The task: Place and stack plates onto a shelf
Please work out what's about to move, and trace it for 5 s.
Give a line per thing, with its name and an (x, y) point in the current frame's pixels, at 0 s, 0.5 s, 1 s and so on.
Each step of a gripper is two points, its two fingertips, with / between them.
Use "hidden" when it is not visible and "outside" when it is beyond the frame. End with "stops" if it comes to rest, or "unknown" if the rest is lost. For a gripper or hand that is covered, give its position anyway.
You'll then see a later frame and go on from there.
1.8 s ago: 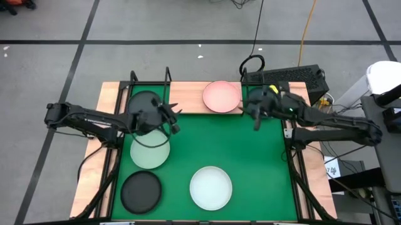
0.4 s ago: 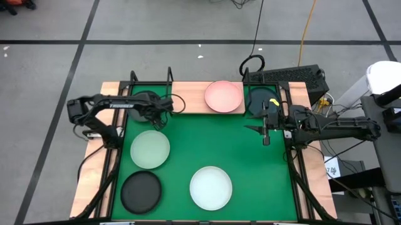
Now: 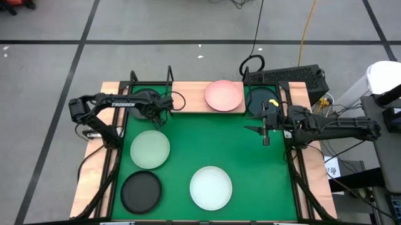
dark grey plate: (145, 104) (145, 104) (146, 104) (146, 104) (146, 104) (146, 104) (135, 106) (144, 79) (171, 70) (209, 74) (219, 85)
robot's left gripper: (150, 112)/(153, 116) (151, 114)/(154, 118) (151, 112)/(155, 117) (150, 113)/(153, 118) (149, 113)/(152, 117) (148, 115)/(152, 119) (149, 118)/(149, 118) (151, 98)/(151, 98) (192, 77)/(192, 77) (216, 90)/(216, 90) (219, 103)/(219, 103)
robot's right gripper: (245, 126)/(245, 120) (245, 127)/(245, 121) (245, 128)/(245, 122) (245, 129)/(245, 123) (245, 130)/(245, 124) (245, 129)/(245, 124) (245, 129)/(245, 124) (245, 129)/(245, 123) (245, 124)/(245, 118) (249, 120)/(249, 113) (253, 118)/(253, 111)

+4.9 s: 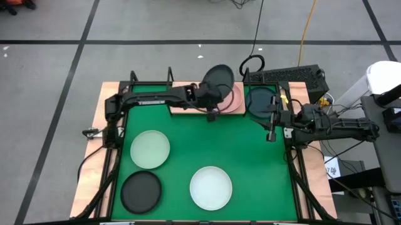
dark grey plate: (218, 83) (222, 92) (224, 96) (224, 96) (224, 96) (224, 96) (224, 96) (224, 96) (223, 96) stops
robot's left gripper: (219, 100)/(219, 101) (221, 105)/(221, 108) (217, 94)/(219, 104) (197, 92)/(200, 99) (187, 109)/(190, 115) (162, 109)/(164, 114) stops
robot's right gripper: (252, 118)/(253, 111) (254, 117)/(254, 110) (253, 117)/(254, 110) (251, 115)/(252, 109) (248, 118)/(250, 112) (246, 114)/(247, 109) (253, 116)/(255, 111) (255, 119)/(257, 113) (258, 118)/(261, 110) (256, 115)/(259, 109) (259, 115)/(260, 111)

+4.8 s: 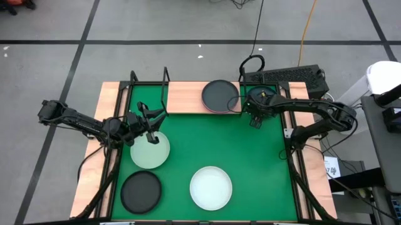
dark blue plate: (262, 101) (262, 101) (262, 100) (262, 100) (262, 99) (262, 99) (263, 98) (266, 97) (269, 96) (246, 92) (216, 87)
robot's right gripper: (256, 115)/(259, 109) (263, 114)/(263, 114) (256, 120)/(257, 118) (255, 115)/(258, 112) (254, 120)/(259, 115) (255, 117)/(260, 110) (258, 111)/(263, 107) (259, 111)/(259, 110) (255, 107)/(255, 107) (256, 84)/(256, 84) (214, 89)/(214, 89)

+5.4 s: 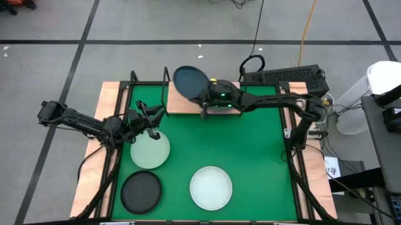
dark blue plate: (192, 83) (184, 92) (186, 94) stops
robot's left gripper: (163, 105)/(165, 110) (164, 105)/(165, 110) (164, 105)/(166, 110) (164, 105)/(165, 110) (165, 107)/(167, 111) (180, 118)/(182, 123) (178, 147)/(179, 152) (172, 160)/(175, 164) (163, 158)/(166, 161) (163, 160)/(166, 163) (162, 161)/(163, 162)
robot's right gripper: (189, 99)/(189, 99) (182, 108)/(182, 108) (181, 109)/(181, 109) (184, 109)/(185, 108) (184, 110)/(185, 105) (211, 136)/(210, 131) (238, 134)/(238, 128) stops

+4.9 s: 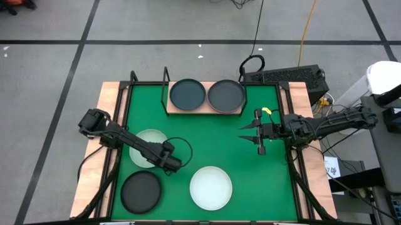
pale green plate: (148, 148) (167, 134) (195, 92) (186, 88) (187, 92) stops
white plate: (211, 188) (211, 188) (211, 188) (211, 188) (211, 188) (211, 188) (211, 188) (211, 188) (211, 188) (208, 182) (200, 166)
robot's left gripper: (160, 160)/(163, 163) (172, 153)/(172, 153) (196, 112)/(197, 113) (187, 100)/(188, 101) (191, 103)/(192, 110) (186, 104)/(188, 112) (180, 111)/(183, 119) (183, 117)/(185, 124) stops
robot's right gripper: (239, 136)/(239, 130) (239, 133)/(239, 127) (239, 133)/(239, 127) (239, 134)/(239, 128) (238, 131)/(239, 125) (238, 134)/(238, 128) (234, 155)/(232, 150) (234, 175)/(230, 170) (231, 182)/(226, 177) (227, 184)/(225, 182) (218, 164)/(218, 164)

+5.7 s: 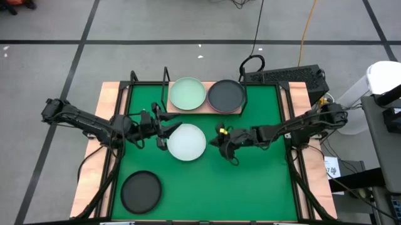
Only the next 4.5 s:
white plate: (186, 142) (185, 141) (184, 141) (185, 133) (189, 103) (189, 83) (189, 90) stops
robot's left gripper: (180, 114)/(181, 122) (180, 113)/(182, 121) (181, 114)/(183, 122) (182, 116)/(184, 123) (182, 115)/(184, 123) (181, 110)/(184, 117) (182, 111)/(184, 118) (182, 117)/(184, 123) (165, 147)/(167, 153) (150, 162)/(151, 168)
robot's right gripper: (208, 142)/(208, 142) (205, 154)/(202, 149) (198, 153)/(195, 148) (199, 148)/(199, 148) (198, 119)/(198, 118) (194, 100)/(194, 100) (195, 103)/(195, 99) (207, 118)/(207, 113) (230, 139)/(230, 133) (232, 143)/(232, 136)

